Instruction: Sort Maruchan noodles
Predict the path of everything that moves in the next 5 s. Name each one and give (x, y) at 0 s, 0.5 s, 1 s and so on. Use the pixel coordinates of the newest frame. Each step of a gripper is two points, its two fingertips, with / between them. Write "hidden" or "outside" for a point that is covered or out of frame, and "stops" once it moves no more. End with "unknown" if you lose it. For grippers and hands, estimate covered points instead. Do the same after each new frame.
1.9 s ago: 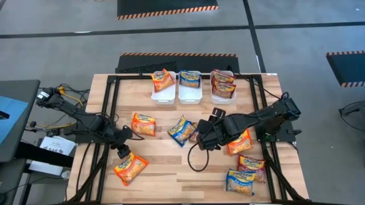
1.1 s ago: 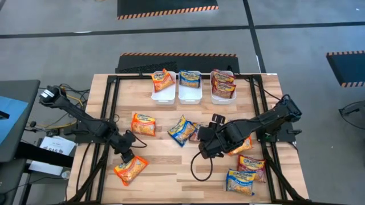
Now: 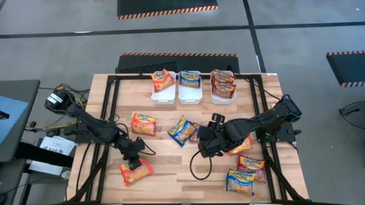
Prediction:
orange noodle packet: (136, 172) (151, 165) (155, 150) (160, 135) (161, 100) (162, 86) (161, 85) (161, 83) (162, 84) (163, 87) (163, 87)
robot's left gripper: (140, 162)/(140, 162) (153, 155)/(153, 155) (161, 147)/(161, 147) (165, 133)/(165, 133) (163, 101)/(163, 101) (158, 70)/(158, 70) (163, 71)/(163, 71) (161, 78)/(161, 78) (165, 79)/(165, 79) (166, 81)/(167, 83) (167, 78)/(167, 83)
robot's right gripper: (204, 135)/(206, 127) (201, 131)/(203, 123) (191, 129)/(193, 121) (193, 126)/(195, 118) stops

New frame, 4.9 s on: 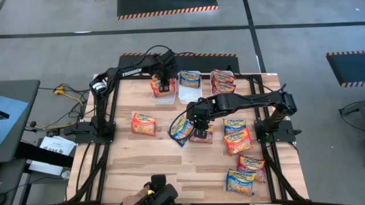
robot's left gripper: (167, 78)/(167, 83) (167, 74)/(167, 79) (164, 85)/(166, 89) (159, 102)/(159, 106) (154, 116)/(153, 121) (156, 116)/(156, 121) stops
robot's right gripper: (194, 125)/(195, 119) (197, 125)/(197, 119) (208, 122)/(209, 116) (222, 123)/(224, 118) (214, 126)/(217, 122) (195, 122)/(196, 116) (191, 112)/(194, 104) (189, 116)/(193, 110) (186, 125)/(188, 119) (186, 128)/(188, 124) (184, 127)/(184, 127)

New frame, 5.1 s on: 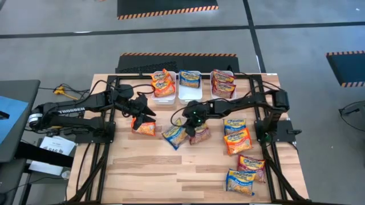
blue noodle packet: (176, 134) (182, 127) (182, 134) (181, 134) (182, 134) (182, 134) (182, 134) (181, 132) (178, 131) (179, 126) (182, 112)
maroon noodle packet: (199, 133) (200, 126) (205, 128) (204, 126) (204, 126) (204, 126) (204, 126) (203, 126) (199, 124) stops
robot's right gripper: (183, 127)/(183, 127) (187, 123)/(187, 123) (189, 127)/(189, 127) (186, 124)/(188, 119) (184, 122)/(187, 115) (181, 124)/(184, 118) (182, 127)/(186, 122) (183, 125)/(183, 124) (179, 122)/(179, 122) (178, 121)/(178, 121) (177, 108)/(177, 108)

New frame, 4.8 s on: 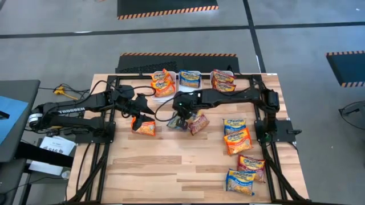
blue noodle packet: (180, 120) (185, 101) (190, 82) (189, 79) (189, 81) (189, 84) (190, 85) stops
robot's left gripper: (155, 114)/(155, 120) (155, 113)/(155, 118) (155, 108)/(155, 114) stops
robot's right gripper: (178, 115)/(178, 115) (179, 89)/(179, 89) (191, 70)/(191, 70) (188, 71)/(189, 71) (188, 74)/(188, 74) (190, 80)/(192, 79) (189, 80)/(194, 77) (188, 84)/(193, 79) (186, 91)/(191, 88) (186, 98)/(191, 96) (188, 92)/(193, 90)

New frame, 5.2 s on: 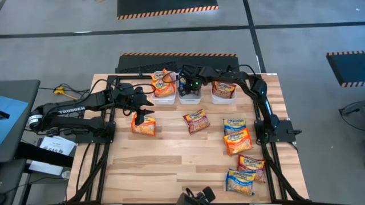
robot's left gripper: (154, 105)/(154, 111) (154, 105)/(154, 111) (153, 106)/(153, 112) (151, 108)/(152, 113) (148, 110)/(150, 115) stops
robot's right gripper: (186, 90)/(192, 88) (187, 92)/(192, 89) (187, 89)/(192, 86) (193, 100)/(197, 96) (219, 126)/(221, 119) (235, 140)/(236, 133) (244, 126)/(246, 122) (240, 127)/(243, 120) (236, 136)/(236, 128) (233, 141)/(233, 133) (235, 142)/(235, 135)

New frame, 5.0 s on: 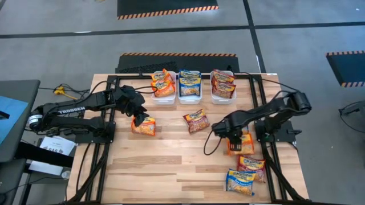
orange noodle packet: (240, 143) (241, 142) (232, 140) (222, 138) (213, 136) (196, 122) (190, 114) (190, 111) stops
robot's left gripper: (147, 111)/(149, 115) (147, 111)/(149, 115) (147, 111)/(149, 115) (147, 109)/(149, 114) (155, 102)/(157, 107) (160, 99)/(162, 104) (173, 100)/(175, 105) (186, 100)/(188, 105) (192, 102)/(194, 107) (192, 105)/(192, 106) (181, 98)/(181, 99)
robot's right gripper: (235, 142)/(235, 135) (236, 140)/(236, 140) (229, 139)/(229, 139) (219, 134)/(219, 134) (213, 132)/(213, 131) (199, 117)/(199, 117) (194, 108)/(194, 108) (195, 104)/(195, 104) (195, 104)/(195, 104) (194, 106)/(195, 104) (195, 102)/(197, 95)

